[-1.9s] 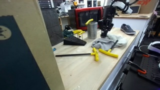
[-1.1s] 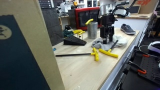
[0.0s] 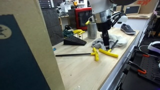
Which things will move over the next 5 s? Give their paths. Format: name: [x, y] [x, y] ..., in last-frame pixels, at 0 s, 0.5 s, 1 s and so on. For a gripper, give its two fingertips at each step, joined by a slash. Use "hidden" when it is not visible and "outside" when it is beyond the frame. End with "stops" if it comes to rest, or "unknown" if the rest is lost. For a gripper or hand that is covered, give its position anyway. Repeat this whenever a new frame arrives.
large yellow T-handle hex key: [110, 50] [110, 50] [110, 50] [110, 51] [109, 51] [109, 53] stops
gripper: [107, 42]/[108, 49] [106, 45]/[106, 53] [106, 49]/[105, 56] [105, 53]/[105, 56] [105, 54]/[104, 56] [105, 55]/[104, 57] [103, 50]/[102, 51] [110, 44]/[109, 47] [110, 41]/[114, 49] [109, 42]/[115, 50] [98, 43]/[106, 51]

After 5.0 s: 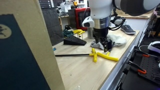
large yellow T-handle hex key: [109, 53] [109, 53] [109, 53] [109, 53] [109, 53] [109, 53] [109, 53] [108, 53] [107, 53] [106, 53] [105, 51]
gripper: [98, 43]/[106, 51] [89, 50]/[99, 57] [90, 57]/[105, 62] [102, 50]/[119, 53] [109, 46]/[126, 47] [108, 50]/[122, 52] [102, 52]/[115, 56] [103, 55]/[108, 57] [104, 56]/[107, 57] [104, 57]/[107, 58] [102, 53]/[104, 54]

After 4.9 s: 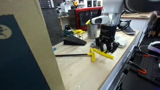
large yellow T-handle hex key: [105, 52] [105, 46] [104, 40] [105, 32] [105, 25] [105, 22] [107, 20] [107, 20] [105, 17] [99, 9] [95, 7]
gripper: [102, 54]/[105, 55] [101, 48]/[103, 50] [100, 41]/[102, 42] [100, 34]/[102, 35] [99, 25]/[100, 26] [100, 22]/[101, 23] [102, 19]/[102, 21] [102, 20]/[103, 22] [99, 16]/[99, 18] [95, 6]/[94, 8] [92, 6]/[92, 7]

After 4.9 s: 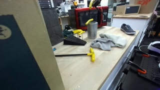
large yellow T-handle hex key: [96, 7] [92, 6] [89, 5] [86, 3] [84, 2] [83, 4] [83, 7] [83, 9] stops
gripper: [92, 6]/[92, 7] [90, 4]/[89, 5] [86, 1]/[86, 2] [84, 1]/[83, 2] outside [81, 8]/[80, 9] [81, 9]/[81, 10] [80, 6]/[80, 7] stops

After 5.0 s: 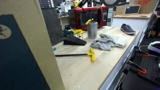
large yellow T-handle hex key: [82, 8] [84, 12] [86, 14] [88, 15] [90, 17] [94, 19] [97, 19] [97, 20] [94, 21] [93, 22] [95, 23]
small yellow T-handle hex key: [90, 24] [90, 24] [90, 24] [90, 24] [91, 24] [93, 24] [95, 24] stops
hollow metal cylinder: [92, 30] [92, 30] [92, 30] [92, 30] [93, 30] [95, 30] [96, 31] stops
gripper: [80, 6]/[79, 7] [81, 9]/[81, 10] [83, 11]/[82, 12] [84, 11]/[83, 12] [87, 13]/[86, 15] [92, 15]/[91, 17] [100, 18]/[98, 22] [100, 17]/[97, 23] [96, 17]/[96, 24] [94, 20]/[95, 24] [95, 21]/[95, 21]

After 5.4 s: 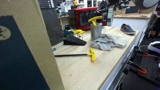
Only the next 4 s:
gripper: [95, 13]/[95, 13] [96, 15]/[96, 15] [95, 11]/[95, 12] [97, 4]/[97, 4] [100, 1]/[99, 1] [101, 6]/[101, 6] [102, 9]/[102, 9] stops

